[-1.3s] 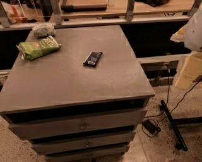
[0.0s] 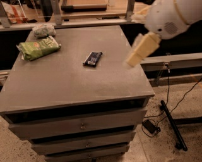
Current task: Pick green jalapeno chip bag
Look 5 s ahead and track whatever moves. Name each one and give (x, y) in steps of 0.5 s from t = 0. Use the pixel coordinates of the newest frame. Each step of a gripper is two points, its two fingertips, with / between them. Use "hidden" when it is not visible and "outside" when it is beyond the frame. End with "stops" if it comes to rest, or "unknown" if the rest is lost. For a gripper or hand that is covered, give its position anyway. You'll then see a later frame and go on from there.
robot gripper with yellow fingers: (126, 67)/(129, 57) (107, 61)/(110, 52) (96, 58)/(99, 49) (92, 62)/(95, 53) (85, 62)/(88, 53) (77, 60)/(80, 52) (69, 58)/(72, 50) (60, 55)/(63, 47) (53, 54)/(56, 46) (47, 54)/(51, 45) (44, 55)/(48, 44)

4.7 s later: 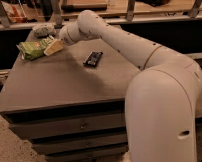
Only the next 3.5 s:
green jalapeno chip bag: (39, 48) (39, 48) (39, 48) (38, 48) (39, 46) (49, 44) (57, 41) (62, 39)
robot gripper with yellow fingers: (45, 54)/(49, 44) (44, 55)/(47, 45) (43, 55)/(45, 44) (43, 51)/(45, 44) (46, 48)/(47, 45) (54, 46)/(55, 43) (63, 42)/(64, 39) (68, 40)/(69, 37)

